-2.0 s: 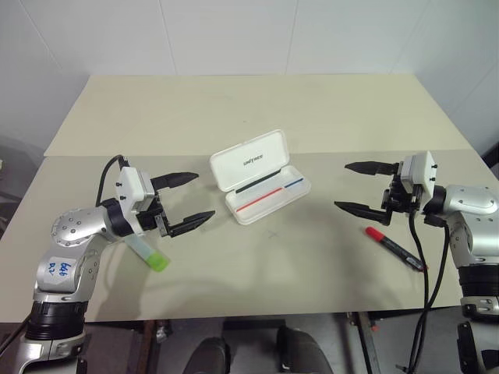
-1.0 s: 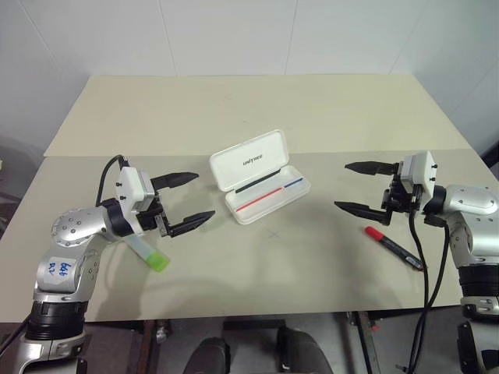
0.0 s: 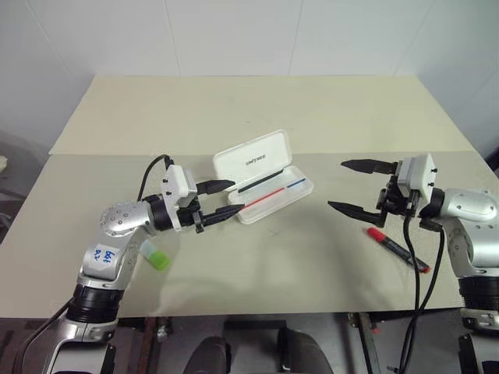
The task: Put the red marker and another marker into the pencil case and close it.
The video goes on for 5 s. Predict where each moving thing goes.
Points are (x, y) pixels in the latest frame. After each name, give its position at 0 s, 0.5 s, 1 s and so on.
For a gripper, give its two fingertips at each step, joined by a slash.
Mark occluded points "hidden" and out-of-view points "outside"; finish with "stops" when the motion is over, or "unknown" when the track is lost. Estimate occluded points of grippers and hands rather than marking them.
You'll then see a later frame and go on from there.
white pencil case: (263, 177) (263, 177) (263, 177) (263, 175) (276, 186) (281, 199) (282, 203) (283, 208) (284, 212) stops
left gripper: (235, 183)/(245, 205) (257, 207)/(264, 230) (256, 211)/(262, 231) (259, 214)/(264, 234) (258, 223)/(260, 230) (259, 235)/(262, 245) (264, 240)/(269, 257) (269, 244)/(276, 269) (281, 246)/(288, 276) (294, 213)/(299, 248) (258, 196)/(265, 241)
right gripper: (341, 164)/(327, 202) (327, 179)/(320, 219) (324, 183)/(316, 224) (324, 172)/(313, 214) (324, 164)/(313, 207) (324, 162)/(312, 206) (322, 166)/(312, 209) (321, 171)/(311, 213) (321, 176)/(313, 217) (342, 184)/(333, 224) (393, 221)/(379, 252)

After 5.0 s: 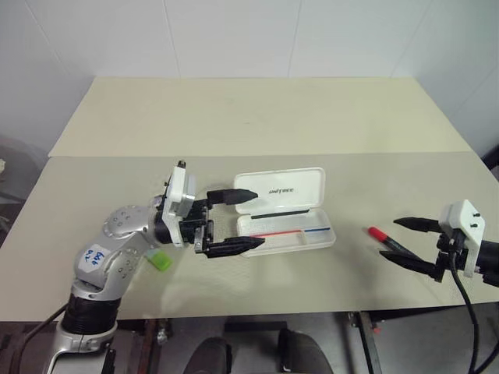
black marker with red cap: (399, 250) (392, 248) (385, 245) (350, 217) (310, 206) (279, 216) (277, 217) (280, 217) stops
pale blue marker with green cap: (149, 250) (145, 252) (142, 254) (139, 258) (143, 261) (143, 261) (144, 259) (147, 257) stops
left gripper: (258, 196)/(265, 241) (238, 203)/(242, 249) (218, 211)/(219, 256) (208, 211)/(212, 254) (200, 212)/(206, 254) (201, 210)/(209, 251) (198, 206)/(211, 242) (165, 221)/(191, 235) (131, 236)/(172, 227) (127, 249)/(164, 237) (130, 252)/(162, 241)
right gripper: (393, 221)/(379, 252) (386, 229)/(376, 249) (379, 238)/(373, 246) (342, 209)/(339, 220) (302, 199)/(301, 211) (271, 210)/(274, 225) (271, 200)/(279, 231) (286, 169)/(291, 203) (301, 138)/(304, 175) (304, 124)/(308, 164) (303, 120)/(307, 161)

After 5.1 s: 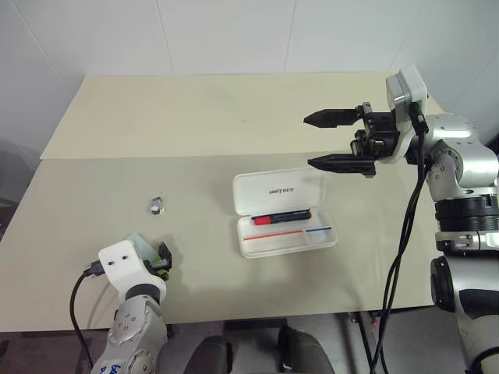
pale blue marker with green cap: (149, 255) (140, 249) (144, 242) (141, 240) hidden hidden (141, 242) (145, 230) (156, 201) (167, 172) (230, 193)
left gripper: (131, 252)/(162, 242) (133, 245)/(147, 242) (146, 191)/(163, 194) (214, 176)/(226, 188) (219, 189)/(235, 201) (160, 202)/(192, 206) (119, 236)/(162, 231) (127, 231)/(166, 228) (143, 201)/(172, 201) (159, 170)/(179, 174) (226, 186)/(236, 200)
right gripper: (303, 120)/(307, 161) (299, 125)/(303, 167) (323, 141)/(322, 181) (342, 188)/(343, 230) (345, 188)/(344, 229) (326, 177)/(329, 218) (305, 169)/(312, 212) (303, 171)/(312, 215) (318, 169)/(323, 212) (332, 167)/(334, 209) (359, 181)/(356, 223)

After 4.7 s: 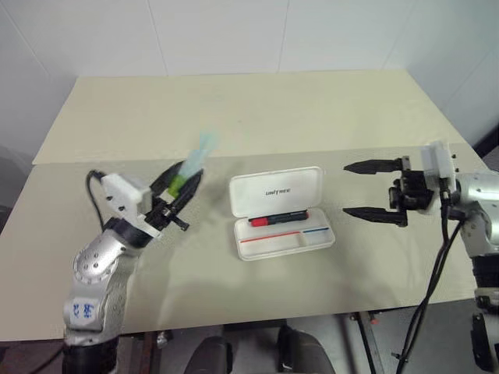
pale blue marker with green cap: (193, 166) (256, 210) (276, 231) (275, 240) (271, 244) stops
small wrapped eraser: hidden (152, 209) (155, 208) (157, 207) (153, 208) (153, 209) (155, 208) (157, 207) (169, 181) (193, 141) (290, 169)
left gripper: (186, 161)/(203, 169) (253, 203)/(258, 221) (270, 222)/(278, 240) (273, 220)/(282, 252) (249, 209)/(266, 244) (179, 204)/(211, 223) (144, 203)/(175, 208) (150, 203)/(166, 205) (163, 178)/(174, 179) (189, 138)/(199, 142) (289, 164)/(296, 173)
right gripper: (343, 168)/(342, 210) (369, 189)/(365, 232) (373, 189)/(369, 235) (368, 184)/(362, 230) (350, 180)/(344, 224) (329, 174)/(327, 216) (321, 170)/(320, 212) (322, 168)/(320, 210) (323, 167)/(321, 210) (335, 162)/(331, 204) (376, 174)/(369, 216)

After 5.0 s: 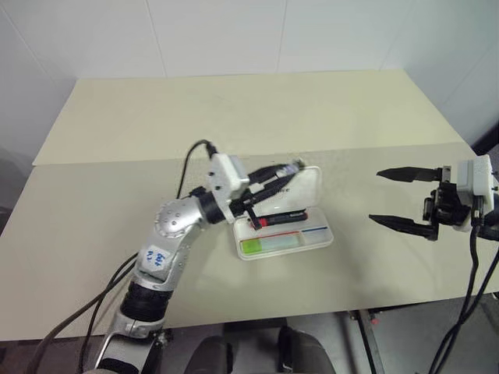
white pencil case: (279, 213) (285, 213) (285, 213) (285, 213) (285, 213) (285, 213) (285, 213) (285, 213) (287, 214) (288, 224) (299, 232)
pale blue marker with green cap: (271, 244) (275, 243) (275, 243) (275, 243) (275, 243) (275, 243) (275, 243) (275, 243) (275, 242) (275, 243) (281, 245)
small wrapped eraser: (290, 169) (317, 226) (335, 233) (322, 237) (317, 235) (317, 235) (317, 235) (317, 235) (317, 236) (317, 236) (325, 238)
left gripper: (289, 164)/(296, 173) (314, 220)/(320, 229) (333, 228)/(338, 238) (321, 231)/(327, 242) (324, 221)/(338, 257) (273, 215)/(290, 247) (253, 216)/(263, 233) (229, 202)/(232, 207) (229, 184)/(232, 187) (257, 180)/(258, 183) (281, 215)/(283, 218)
right gripper: (376, 174)/(369, 216) (388, 189)/(380, 235) (382, 186)/(373, 232) (380, 185)/(371, 231) (374, 183)/(365, 229) (359, 176)/(351, 220) (355, 179)/(350, 222) (359, 177)/(355, 220) (357, 171)/(352, 216) (353, 171)/(348, 215) (361, 179)/(359, 222)

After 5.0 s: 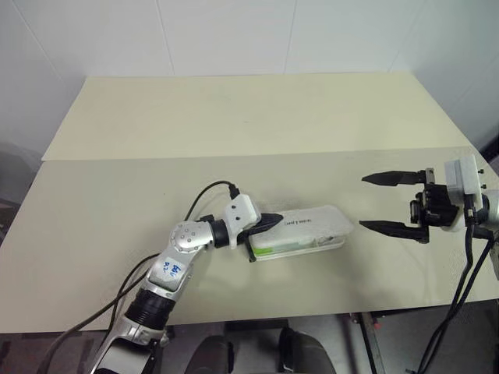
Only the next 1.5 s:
left gripper: (281, 215)/(283, 218) (283, 227)/(285, 230) (281, 230)/(283, 233) (226, 215)/(232, 220)
right gripper: (361, 179)/(359, 222) (369, 190)/(365, 229) (362, 193)/(357, 230) (352, 187)/(346, 223)

